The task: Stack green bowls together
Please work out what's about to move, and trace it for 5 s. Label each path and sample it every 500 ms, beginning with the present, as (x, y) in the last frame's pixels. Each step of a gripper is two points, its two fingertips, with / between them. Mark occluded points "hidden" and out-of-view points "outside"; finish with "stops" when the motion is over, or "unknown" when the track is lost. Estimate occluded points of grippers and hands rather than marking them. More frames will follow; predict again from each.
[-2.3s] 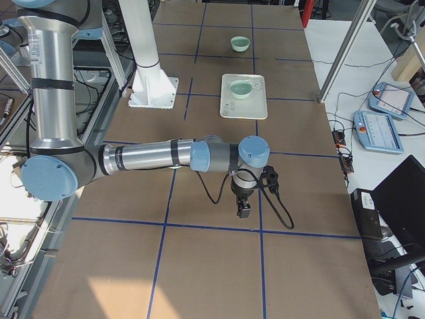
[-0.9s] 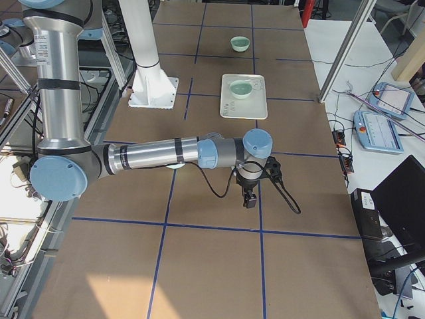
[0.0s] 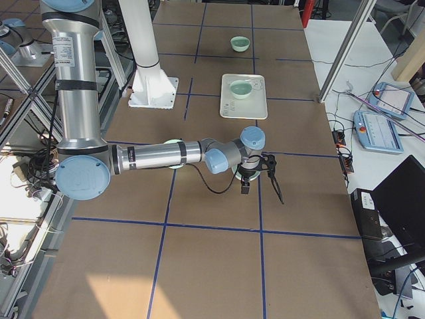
light green bowl: (246, 170) (246, 170) (246, 170) (246, 170) hidden hidden hidden hidden (242, 82) stops
robot's right gripper: (244, 173)/(244, 191) (246, 171)/(246, 187) (247, 173)/(247, 190) (245, 176)/(245, 189) (244, 173)/(244, 174) (248, 134)/(248, 135) (242, 95)/(242, 96) (237, 89)/(237, 90) stops

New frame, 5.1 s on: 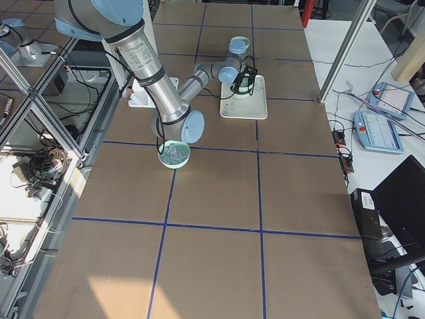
light green bowl: (240, 44) (240, 44) (240, 44) (240, 44) (240, 44) (240, 45) (241, 54) (241, 63) (241, 70) (241, 74) (241, 78)
robot's left gripper: outside outside (243, 4)/(240, 7) (241, 23)/(240, 28) (241, 34)/(240, 40) (239, 40)/(239, 43) (242, 43)/(242, 43) (245, 52)/(246, 52) (238, 68)/(238, 69) (238, 73)/(238, 74) (240, 74)/(240, 74)
robot's right gripper: (237, 91)/(237, 91) (238, 89)/(236, 93) (248, 78)/(241, 90) (254, 92)/(248, 106) (255, 96)/(248, 110) (255, 96)/(248, 110) (254, 98)/(248, 113) (254, 111)/(250, 127) stops

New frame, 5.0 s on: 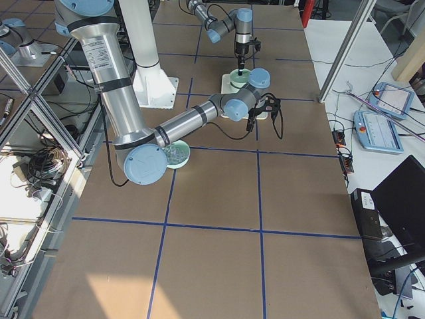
robot's left gripper: (240, 74)/(240, 74) (241, 76)/(241, 76) (240, 77)/(240, 77) (241, 74)/(241, 77) (247, 54)/(247, 58) (252, 23)/(248, 28) outside/(243, 2) outside outside outside outside
robot's right gripper: (254, 114)/(250, 130) (254, 114)/(250, 130) (254, 114)/(250, 130) (254, 115)/(250, 130) (258, 122)/(255, 138) (270, 158)/(273, 176) (271, 182)/(276, 204) (263, 191)/(268, 214) (254, 195)/(258, 219) (253, 195)/(255, 218) (249, 193)/(252, 216)

